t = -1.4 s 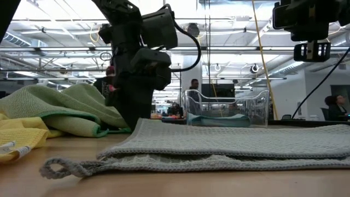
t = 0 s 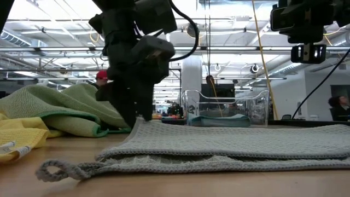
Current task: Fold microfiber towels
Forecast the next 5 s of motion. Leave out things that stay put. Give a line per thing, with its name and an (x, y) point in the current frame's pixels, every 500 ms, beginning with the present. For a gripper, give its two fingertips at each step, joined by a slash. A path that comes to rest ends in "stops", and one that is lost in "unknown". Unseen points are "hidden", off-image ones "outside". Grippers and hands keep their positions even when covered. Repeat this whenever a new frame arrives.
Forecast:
gray waffle-weave towel: (232, 145) (231, 145) (231, 146) (231, 146) (231, 146) (231, 146) (231, 147) (231, 147) (231, 147) (229, 145) (223, 140)
robot's left gripper: (135, 128)/(148, 120) (140, 140)/(149, 135) (145, 135)/(150, 132) (144, 135)/(161, 124) (132, 116)/(149, 109) (136, 124)/(148, 115) (130, 143)/(139, 140) (137, 112)/(143, 107) (133, 135)/(139, 128) (146, 131)/(146, 131) (158, 84)/(158, 84)
robot's right gripper: (281, 16)/(282, 28) (281, 16)/(282, 29) (281, 19)/(281, 31) (281, 22)/(281, 34) (281, 22)/(282, 35) (281, 23)/(282, 35) (282, 23)/(282, 36) (282, 24)/(282, 37) (282, 26)/(283, 39) (268, 31)/(269, 43) (221, 39)/(220, 58)

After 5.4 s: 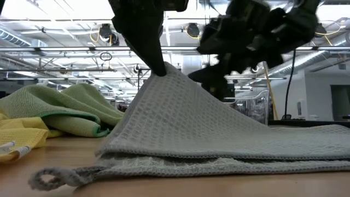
gray waffle-weave towel: (219, 136) (219, 134) (221, 135) (231, 126) (242, 118) (244, 112) (244, 108) (242, 108) (239, 107) (236, 109) (232, 112)
robot's left gripper: (162, 74)/(162, 74) (165, 74)/(165, 74) (131, 78)/(139, 68) (144, 97)/(165, 71) (149, 128)/(171, 101) (187, 113)/(201, 87) (196, 103)/(201, 84) (198, 89)/(200, 82) (190, 97)/(192, 90) (181, 114)/(184, 108) (177, 118)/(177, 117)
robot's right gripper: (197, 53)/(191, 76) (187, 64)/(183, 77) (190, 74)/(190, 74) (210, 59)/(210, 59) (218, 48)/(218, 48) (226, 39)/(226, 39) (224, 30)/(224, 30) (220, 35)/(220, 35) (218, 38)/(217, 38) (216, 40)/(216, 40) (218, 43)/(217, 46)

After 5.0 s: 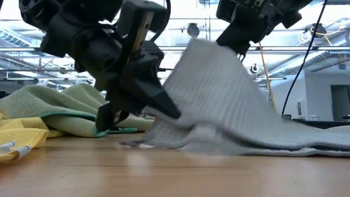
gray waffle-weave towel: (232, 112) (238, 137) (235, 138) (235, 138) (234, 137) (228, 116) (235, 56) (217, 44) (221, 88) (226, 125) (232, 132)
robot's left gripper: (177, 118)/(177, 117) (156, 140)/(157, 140) (147, 145)/(147, 145) (144, 147)/(144, 147) (142, 149)/(143, 149) (163, 86)/(163, 86) outside outside (179, 87)/(179, 86) (174, 88)/(175, 89) (169, 95)/(174, 91)
robot's right gripper: (218, 43)/(217, 46) (209, 52)/(207, 71) (163, 96)/(164, 108) (162, 123)/(161, 130) (166, 133)/(165, 134) (195, 60)/(195, 60) outside outside (240, 75)/(240, 75) (230, 82)/(230, 82) (236, 86)/(241, 94)

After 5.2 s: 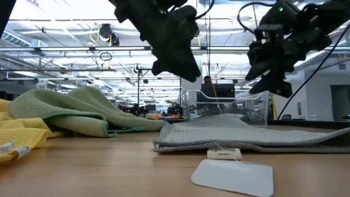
gray waffle-weave towel: (235, 135) (224, 142) (211, 150) stops
robot's left gripper: (195, 81)/(199, 76) (213, 139)/(214, 139) (188, 121)/(189, 120) (183, 92)/(186, 88) (126, 131)/(126, 132) (163, 96)/(165, 93) (166, 127)/(170, 125) (166, 128)/(166, 128) (163, 105)/(163, 105) (167, 135)/(170, 132) (171, 125)/(171, 125)
robot's right gripper: (247, 78)/(251, 90) (268, 66)/(272, 77) (275, 78)/(280, 87) (270, 79)/(274, 88) (273, 80)/(275, 89) (279, 82)/(281, 91) (280, 81)/(281, 90) (280, 81)/(281, 90) stops

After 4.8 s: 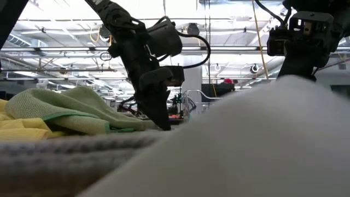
robot's left gripper: (168, 133)/(169, 132) (186, 101)/(187, 101) (177, 109)/(178, 109) (167, 113)/(167, 113) (162, 104)/(162, 103) (154, 118)/(155, 118) (149, 100)/(156, 94) (155, 137)/(162, 135) (161, 127)/(168, 121) (152, 96)/(158, 92) (154, 98)/(161, 93)
robot's right gripper: (278, 81)/(278, 90) (278, 81)/(278, 90) (278, 81)/(278, 90) (278, 81)/(278, 90) (279, 82)/(279, 90) (279, 82)/(279, 90) (270, 80)/(276, 91) (238, 95)/(253, 111) (237, 110)/(253, 122) (227, 117)/(242, 128) (225, 122)/(234, 128)

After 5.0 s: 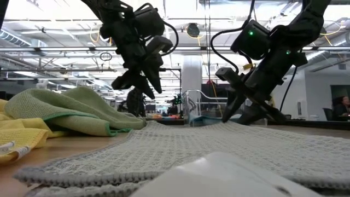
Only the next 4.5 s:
gray waffle-weave towel: (209, 151) (209, 152) (215, 145) (221, 140) (224, 138) (224, 135) (224, 131) (223, 126) (222, 120) (222, 113)
robot's left gripper: (154, 98)/(161, 93) (149, 101)/(163, 91) (183, 79)/(193, 66) (182, 106)/(186, 97) (171, 119)/(172, 114) (163, 130)/(164, 127) (162, 138)/(163, 137) (179, 95)/(179, 95) (174, 58)/(174, 58) (166, 53)/(166, 53)
robot's right gripper: (225, 122)/(234, 128) (222, 127)/(223, 127) (223, 102)/(223, 102) (220, 85)/(220, 85) (218, 82)/(218, 82) (217, 82)/(217, 82) (217, 81)/(217, 82) (217, 71)/(217, 71) (225, 43)/(225, 44) (256, 52)/(256, 52)

